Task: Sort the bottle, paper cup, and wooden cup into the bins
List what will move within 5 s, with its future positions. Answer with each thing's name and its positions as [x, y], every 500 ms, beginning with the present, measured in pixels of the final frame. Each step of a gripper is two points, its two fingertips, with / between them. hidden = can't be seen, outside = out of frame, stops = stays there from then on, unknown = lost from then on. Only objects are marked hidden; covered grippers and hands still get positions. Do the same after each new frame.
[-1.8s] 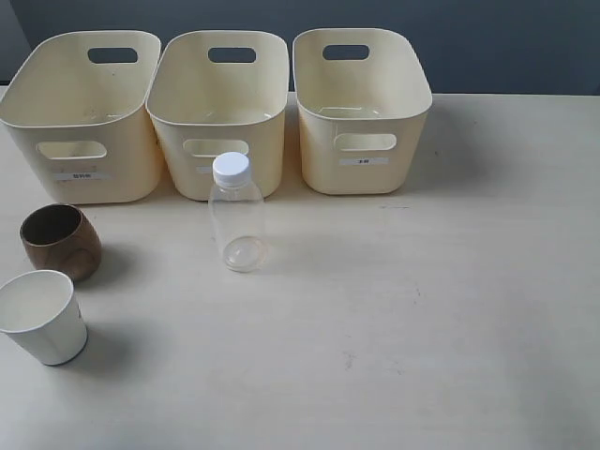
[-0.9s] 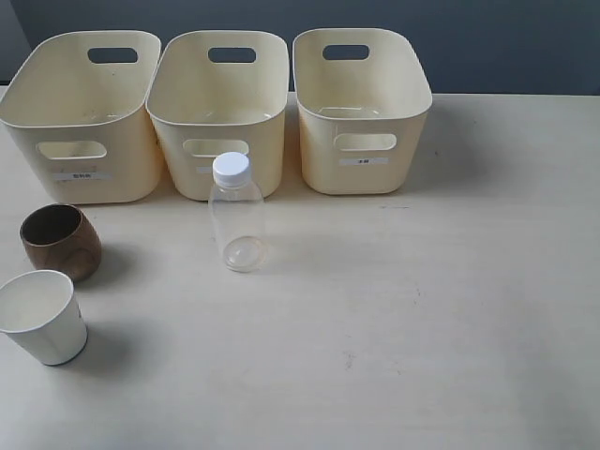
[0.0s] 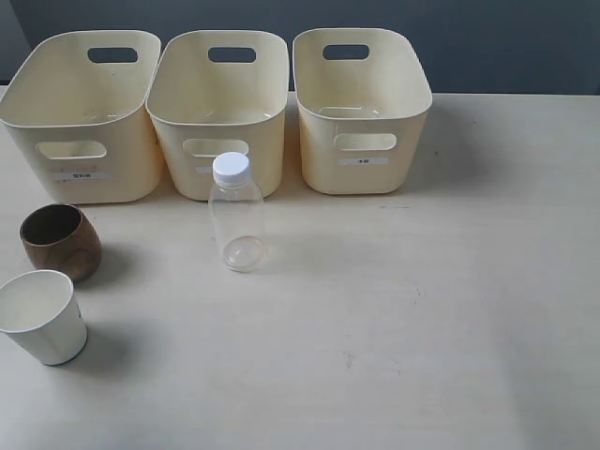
clear plastic bottle with white cap: [237, 214] [237, 214] [237, 214] [237, 214] [237, 214] [237, 214] [237, 214] [237, 214] [213, 181] [173, 126] [133, 71]
robot's right gripper: outside outside outside [284, 108]/[285, 107] [214, 166]/[262, 122] [205, 165]/[252, 124] [204, 174]/[250, 135] [204, 177]/[250, 138] [209, 175]/[252, 140] [193, 167]/[220, 145] [138, 51]/[174, 26]

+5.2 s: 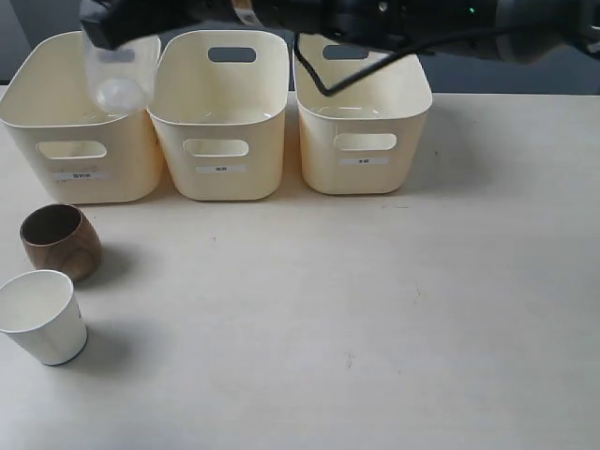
clear plastic bottle with white cap: [117, 49] [103, 62] [109, 92] [110, 111] [109, 121] stops
robot's right gripper: outside outside [79, 67]/[111, 45] [81, 74]/[115, 51] [4, 20]/outside outside outside/[12, 184] [2, 348]/[5, 291] [15, 351]/[18, 296] [17, 351]/[20, 296] [26, 352]/[29, 300]

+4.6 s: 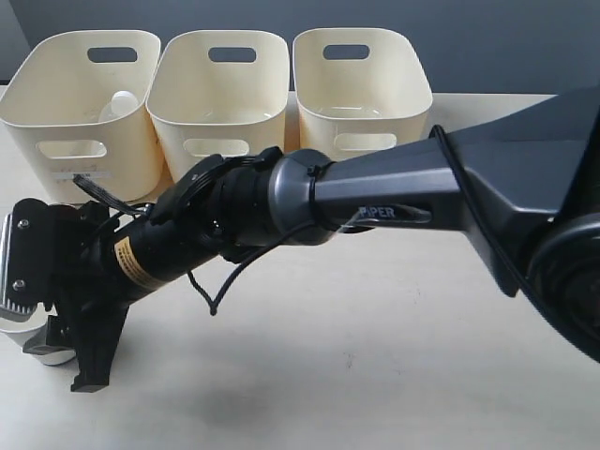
white paper cup: [43, 317] [46, 315] [43, 296] [137, 93] [194, 50] [211, 91] [212, 119] [208, 132] [208, 132] [208, 132] hidden
robot's right gripper: [24, 354]/[27, 300] [32, 360]/[34, 308] [32, 329]/[33, 327] [59, 31]/[60, 28] [175, 58]/[176, 56] [205, 86]/[206, 85] [190, 97]/[209, 83] [172, 80]/[192, 65] [54, 81]/[71, 57] outside/[4, 166] [39, 264]/[40, 211]

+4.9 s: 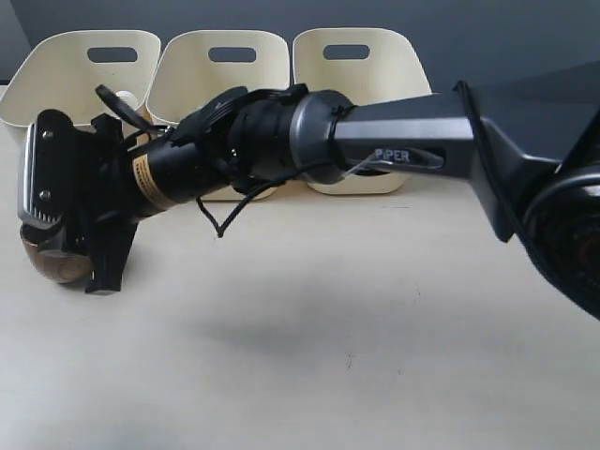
brown wooden cup: [61, 244] [61, 244] [64, 242] [73, 214] [88, 151] [118, 92] [213, 38] [326, 15] [349, 53] [342, 98] [346, 123]
robot's right gripper: [35, 257]/[38, 203] [36, 263]/[37, 211] [40, 278]/[42, 230] [43, 268]/[48, 246] [39, 239]/[42, 232] [107, 126]/[111, 119] [185, 36]/[191, 27] outside [326, 54]/[331, 53] [327, 80]/[333, 79] [319, 79]/[342, 74]

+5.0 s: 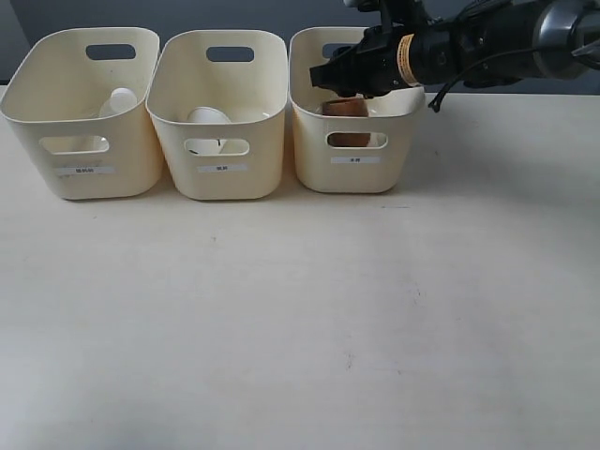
brown wooden cup: [346, 123] [363, 123] [374, 127] stops
robot's right gripper: [319, 79]/[342, 74] [332, 25]/[348, 22] [468, 27]/[469, 27] outside outside outside outside outside outside outside outside

